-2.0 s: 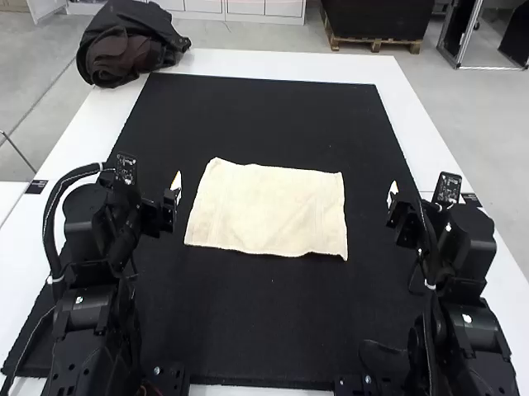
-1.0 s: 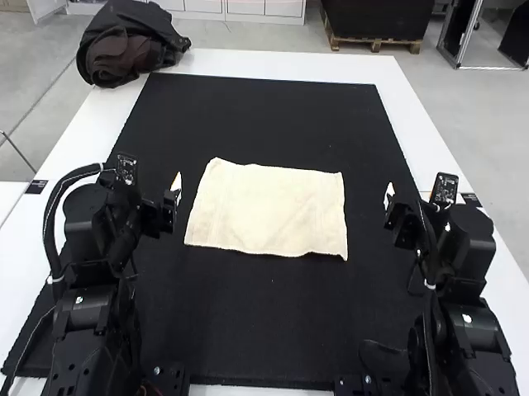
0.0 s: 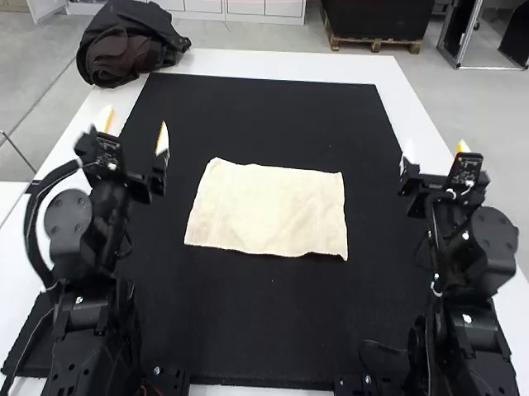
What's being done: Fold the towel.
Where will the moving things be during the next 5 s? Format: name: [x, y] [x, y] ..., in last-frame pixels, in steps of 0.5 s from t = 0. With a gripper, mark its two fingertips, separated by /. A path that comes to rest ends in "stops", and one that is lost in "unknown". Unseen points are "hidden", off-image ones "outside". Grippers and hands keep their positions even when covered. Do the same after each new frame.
robot's left gripper: [114, 113]/[163, 126] [68, 3]/[130, 8] [123, 56]/[161, 53] [167, 119]/[198, 123] [183, 145]/[212, 150] [187, 167]/[214, 172] [190, 159]/[216, 165] [191, 157]/[217, 162] [192, 163]/[217, 168] [200, 166]/[208, 168] [204, 166]/[204, 166]
robot's right gripper: [413, 140]/[463, 140] [452, 20]/[517, 17] [392, 63]/[431, 64] [358, 128]/[388, 133] [344, 152]/[372, 156] [331, 172]/[357, 174] [328, 170]/[353, 171] [326, 174]/[351, 173] [328, 180]/[350, 177] [336, 180]/[339, 179] [335, 177]/[335, 177]

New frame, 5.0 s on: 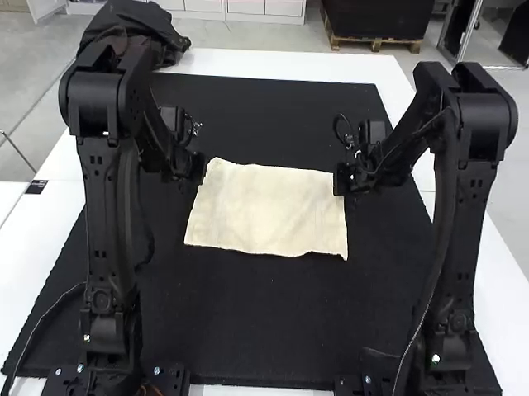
robot's left gripper: [204, 166]/[204, 166] [193, 163]/[216, 169] [205, 171]/[205, 171] [189, 165]/[214, 172] [189, 161]/[214, 167] [196, 165]/[211, 168] [204, 170]/[204, 170] [193, 150]/[216, 155] [199, 155]/[221, 161] [210, 171]/[210, 171] [209, 152]/[209, 152]

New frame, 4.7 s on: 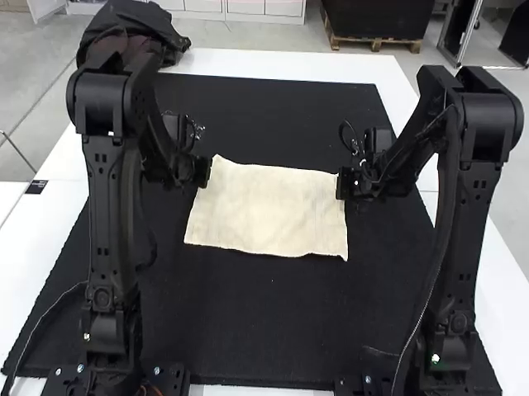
cream towel: [269, 210] [269, 207] [269, 205] [269, 209] [269, 214] [269, 221] [269, 230] [268, 237] stops
robot's left gripper: [210, 167]/[210, 167] [209, 153]/[209, 153] [202, 156]/[202, 156] [199, 162]/[199, 162] [192, 171]/[192, 171] [189, 185]/[189, 185] [188, 203]/[188, 203] [171, 194]/[202, 202] [162, 183]/[195, 188] [159, 174]/[192, 177] [159, 177]/[192, 179]
robot's right gripper: [337, 181]/[337, 181] [338, 164]/[338, 164] [341, 162]/[341, 162] [343, 166]/[343, 166] [348, 179]/[348, 179] [354, 199]/[354, 199] [352, 216]/[352, 216] [345, 219]/[363, 221] [342, 224]/[364, 226] [338, 226]/[360, 228] [334, 230]/[353, 230]

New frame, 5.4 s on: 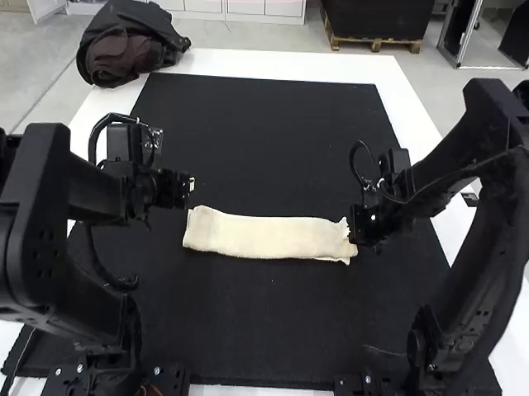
cream towel: [269, 236] [288, 227] [274, 227] [261, 227] [250, 227] [241, 227] stops
robot's left gripper: [159, 178]/[192, 179] [157, 178]/[190, 179] [157, 178]/[190, 179] [156, 178]/[189, 179] [156, 175]/[189, 175] [155, 171]/[188, 172] [155, 169]/[188, 169] [155, 168]/[188, 168] [155, 166]/[188, 166] [154, 164]/[188, 164] [154, 161]/[188, 162]
robot's right gripper: [346, 231]/[346, 231] [363, 200]/[363, 200] [323, 194]/[323, 194] [281, 185]/[281, 185] [241, 191]/[241, 191] [228, 196]/[228, 196] [224, 199]/[225, 199] [215, 186]/[223, 184] [225, 188]/[225, 188] [228, 212]/[228, 212] [227, 226]/[227, 226]

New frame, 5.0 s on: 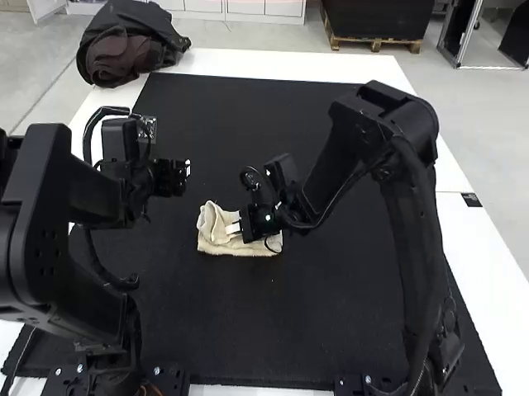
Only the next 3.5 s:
robot's left gripper: [154, 161]/[188, 162] [154, 151]/[187, 151] [147, 74]/[184, 72] [152, 15]/[192, 14] [116, 2]/[164, 8] [98, 35]/[155, 56] [131, 138]/[172, 140] [137, 168]/[177, 170]
robot's right gripper: [227, 226]/[227, 226] [232, 201]/[232, 201] [283, 55]/[283, 55] outside outside [449, 54]/[513, 48] [401, 158]/[445, 157] [399, 188]/[442, 187]

